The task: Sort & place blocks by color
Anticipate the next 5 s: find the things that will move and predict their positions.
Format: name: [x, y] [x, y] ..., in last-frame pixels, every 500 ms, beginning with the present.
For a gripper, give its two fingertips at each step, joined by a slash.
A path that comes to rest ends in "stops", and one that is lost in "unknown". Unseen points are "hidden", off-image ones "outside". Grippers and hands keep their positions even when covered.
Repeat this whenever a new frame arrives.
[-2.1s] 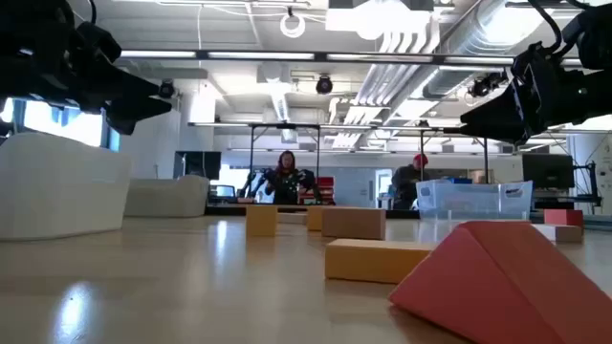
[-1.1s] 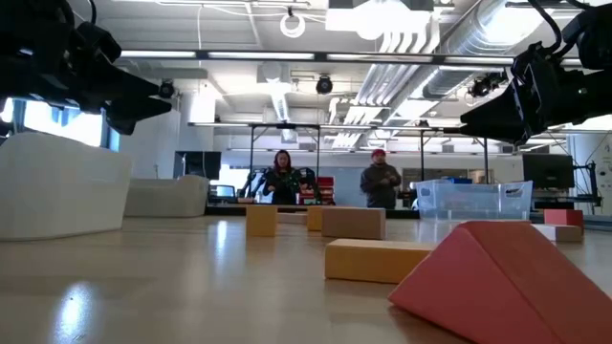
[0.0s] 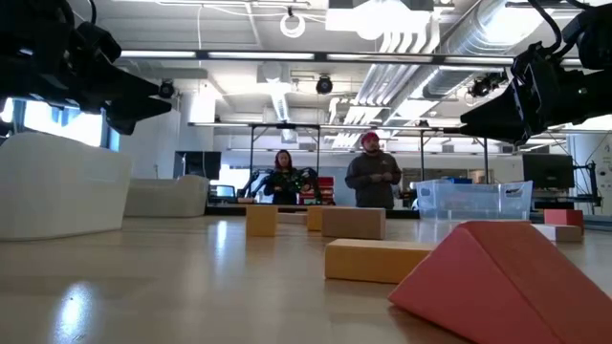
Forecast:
robot's left gripper: [171, 107]/[159, 91] [171, 107]/[159, 91] [171, 107]/[159, 91] [171, 107]/[159, 91] [175, 94]/[169, 73] [161, 79]/[163, 53] [168, 62]/[175, 32] [125, 69]/[139, 34] [60, 59]/[73, 26] outside outside

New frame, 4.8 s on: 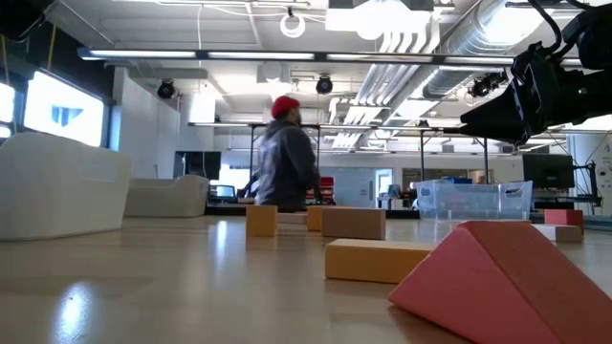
robot's left gripper: outside outside outside outside outside outside outside [10, 81]/[21, 52] [156, 67]/[159, 51] [92, 125]/[93, 120] [53, 156]/[46, 154]

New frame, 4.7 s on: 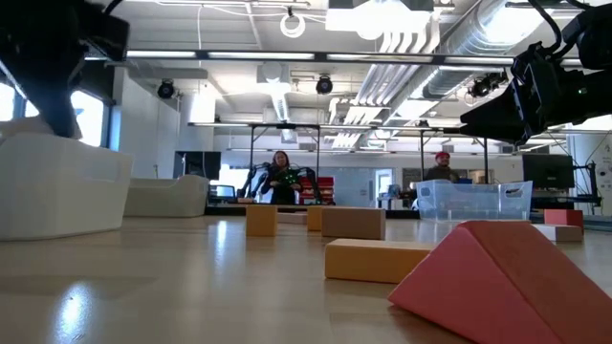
robot's left gripper: [68, 141]/[65, 137] [52, 157]/[41, 155] [49, 159]/[42, 155] [46, 159]/[47, 155] [55, 174]/[60, 171] [51, 193]/[51, 194] [40, 201]/[38, 203] [52, 191]/[51, 190] [113, 147]/[112, 142] [141, 119]/[147, 104] [190, 89]/[195, 73]
robot's right gripper: [460, 121]/[459, 131] [460, 121]/[459, 131] [460, 121]/[459, 131] [460, 121]/[459, 131] [461, 117]/[460, 132] [460, 69]/[455, 94] [462, 52]/[457, 74] [459, 36]/[456, 57] [416, 52]/[423, 66] [369, 97]/[379, 107] [343, 144]/[353, 151]

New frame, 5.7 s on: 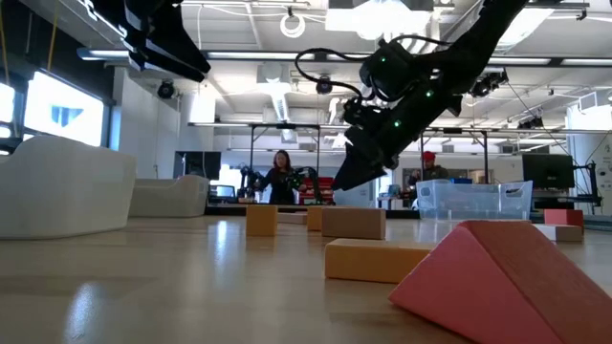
red rectangular block: hidden hidden hidden hidden hidden [370, 151] [424, 137] [453, 154] [459, 164] [461, 170] [464, 177]
robot's left gripper: [205, 79]/[210, 71] [211, 81]/[218, 76] [212, 85]/[221, 82] [209, 91]/[219, 88] [212, 93]/[221, 89] [214, 93]/[222, 88] [221, 100]/[228, 95] [241, 119]/[247, 115] [253, 118]/[258, 113] [262, 110]/[265, 102] [263, 106]/[264, 96]
robot's right gripper: [332, 188]/[341, 188] [333, 195]/[344, 195] [330, 215]/[341, 214] [330, 216]/[336, 215] [337, 209]/[343, 209] [372, 149]/[379, 148] [428, 134]/[437, 131] [450, 157]/[460, 154] [468, 177]/[479, 174] [460, 176]/[471, 175] [458, 178]/[469, 177]

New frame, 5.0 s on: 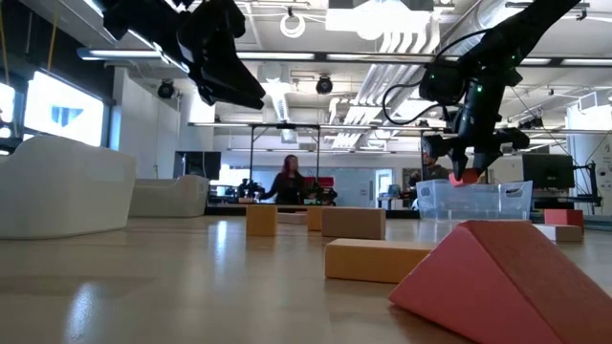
red rectangular block: [464, 177] [462, 184] [457, 212] stops
yellow block: [261, 221] [261, 221] [261, 221] [261, 221] [261, 221] [262, 221] [264, 203] [256, 159] [221, 130] [191, 143] [178, 162]
robot's left gripper: [263, 106]/[264, 96] [273, 130]/[273, 122] [278, 142]/[276, 135] [272, 164]/[268, 157] [269, 202]/[265, 200] [272, 228]/[270, 230] [272, 226]/[271, 228] [265, 160]/[266, 160] [221, 134]/[226, 136] [192, 146]/[200, 147] [174, 171]/[183, 173]
robot's right gripper: [458, 178]/[469, 177] [456, 178]/[472, 176] [451, 179]/[468, 178] [434, 175]/[450, 176] [428, 173]/[444, 174] [428, 173]/[444, 174] [421, 170]/[436, 171] [403, 136]/[416, 142] [413, 141]/[427, 151] [445, 150]/[462, 161] [463, 144]/[482, 157]

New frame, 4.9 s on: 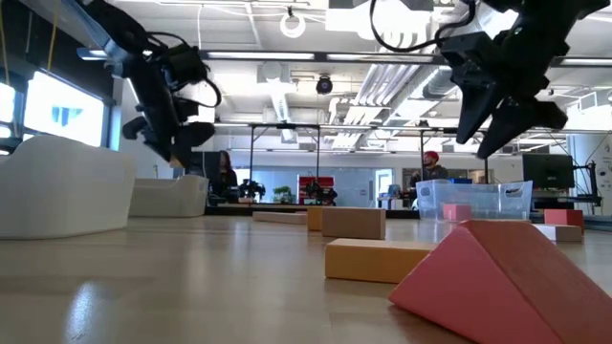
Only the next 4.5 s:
yellow block: [179, 159] [173, 174] hidden hidden hidden hidden hidden hidden hidden hidden
pale wooden block: [555, 233] [555, 233] [555, 233] [555, 233] [555, 233] [548, 221] hidden hidden hidden hidden
robot's left gripper: [178, 166]/[186, 167] [173, 178]/[181, 179] [172, 178]/[187, 180] [184, 172]/[198, 171] [196, 135]/[208, 127] [197, 129]/[209, 122] [197, 129]/[209, 122] [197, 129]/[209, 122] [196, 130]/[208, 122] [193, 133]/[205, 126]
robot's right gripper: [460, 146]/[478, 158] [490, 147]/[503, 160] [562, 185]/[546, 190] [556, 194]/[533, 191] [551, 212]/[527, 207] [570, 246]/[542, 238] [554, 244]/[530, 235] [525, 220]/[507, 210] [465, 196]/[454, 191] [470, 217]/[455, 212]

